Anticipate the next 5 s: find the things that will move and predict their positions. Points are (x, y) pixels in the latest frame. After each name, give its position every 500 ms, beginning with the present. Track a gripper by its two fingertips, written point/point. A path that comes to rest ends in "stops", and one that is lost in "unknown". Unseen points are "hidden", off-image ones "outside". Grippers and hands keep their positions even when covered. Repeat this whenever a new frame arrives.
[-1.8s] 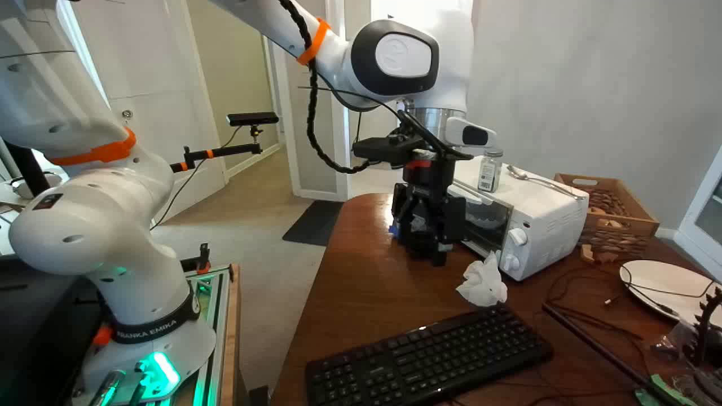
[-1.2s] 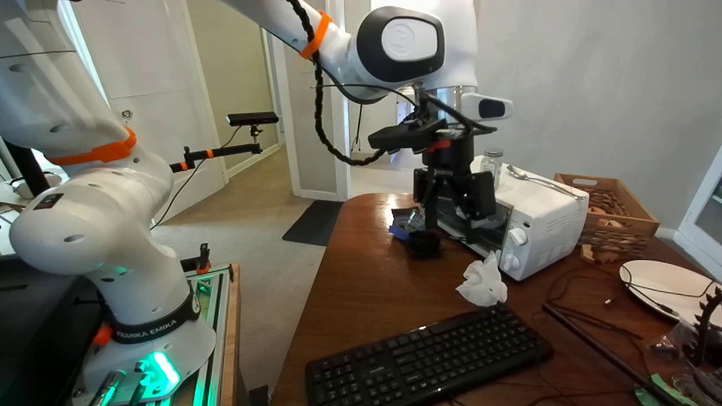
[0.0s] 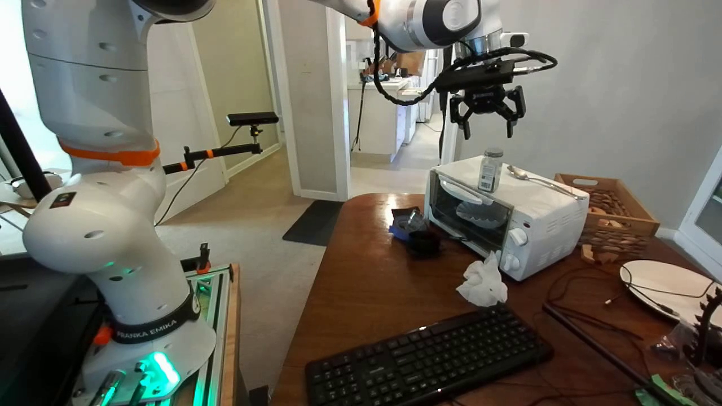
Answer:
clear spice jar with silver lid: (490, 170) (490, 170) (490, 170) (490, 170) (490, 170) (493, 170) (507, 171) (549, 197) (543, 302) (509, 364) hidden
gripper: (509, 137)/(470, 139) (516, 155)/(477, 153) (515, 166)/(477, 162) (509, 170)/(472, 165) (510, 171)/(474, 166) (500, 173)/(481, 170) (519, 170)/(498, 169) (564, 198)/(536, 193) (558, 316)/(532, 296) (509, 379)/(496, 352) outside/(487, 387)

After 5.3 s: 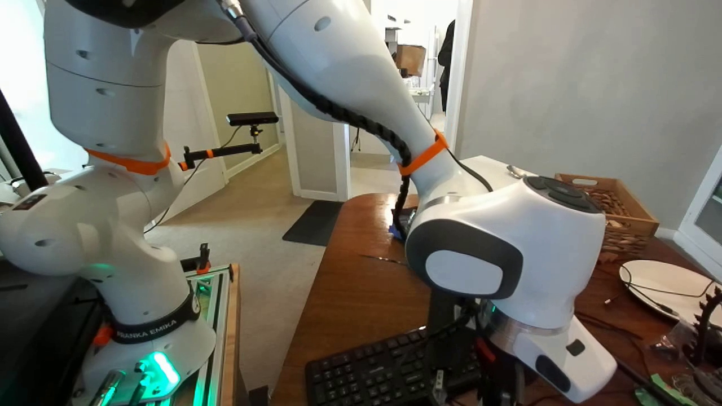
gripper: outside/(484, 403) outside outside outside outside/(478, 396) outside (584, 316)/(543, 272) (530, 194)/(491, 182) (507, 178)/(467, 170) (510, 178)/(469, 170) (548, 149)/(500, 149)

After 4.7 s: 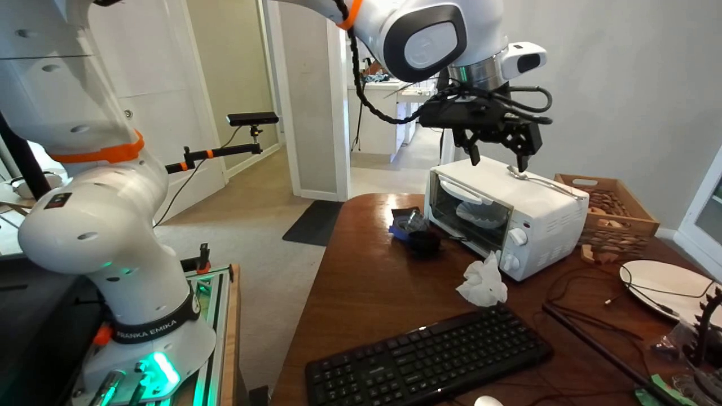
gripper: (522, 170)/(478, 165) (548, 153)/(501, 152) (572, 160)/(525, 162) (576, 154)/(529, 158) (573, 132)/(533, 144) (554, 145)/(525, 157) (548, 160)/(523, 173) (544, 163)/(519, 175) (552, 165)/(527, 178) (541, 173)/(519, 187) (551, 179)/(530, 194)

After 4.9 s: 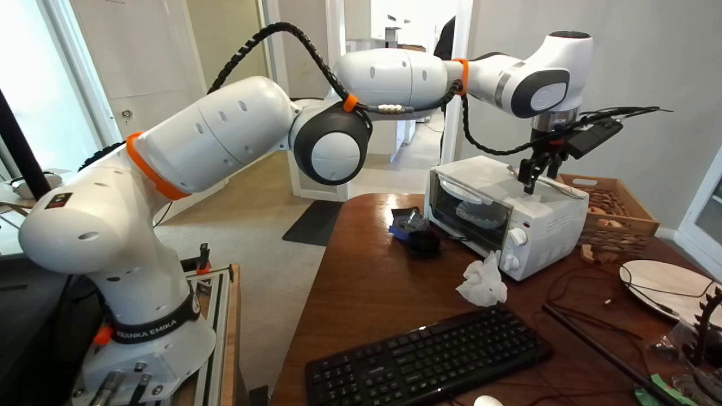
metal spoon: (539, 180) (539, 180) (539, 180) (539, 180) (539, 180) (539, 180) (539, 180) (539, 180) (544, 180) (550, 180) (563, 180)
gripper: (551, 179)/(530, 194) (549, 178)/(526, 193) (559, 155)/(532, 171) (558, 158)/(533, 173) (568, 164)/(543, 183) (566, 164)/(541, 183) (556, 171)/(533, 189) (555, 170)/(535, 186) (548, 178)/(542, 183) (547, 180)/(546, 181) (565, 179)/(563, 180)

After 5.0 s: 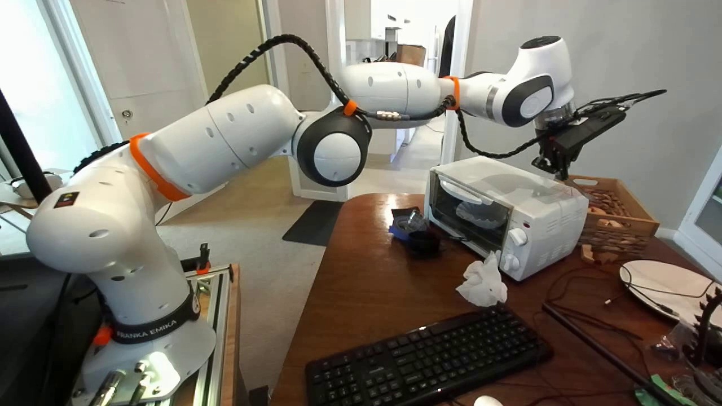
metal spoon: (563, 180) (562, 185) (561, 190) (561, 193) (565, 206) (583, 261) (588, 333) (567, 385) hidden hidden hidden
gripper: (565, 179)/(563, 180) (580, 184)/(578, 184) (571, 184)/(569, 184) (569, 192)/(566, 192) (569, 194)/(566, 194) (593, 258)/(590, 257) (609, 338)/(606, 336) (574, 391)/(570, 388) outside (570, 388)/(566, 387) (548, 386)/(545, 385)

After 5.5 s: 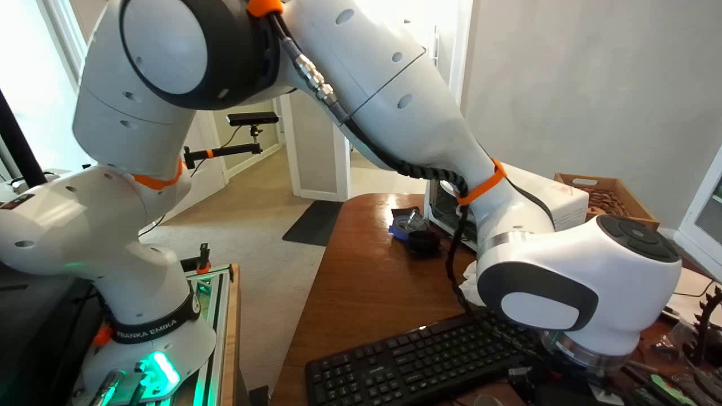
gripper: outside (582, 401)/(539, 386) (552, 302)/(499, 286) (525, 256)/(482, 239) (516, 243)/(478, 226) (524, 237)/(485, 220) (557, 256)/(509, 227) (539, 264)/(495, 232) (516, 256)/(479, 229) (480, 256)/(454, 230) (456, 257)/(436, 229)

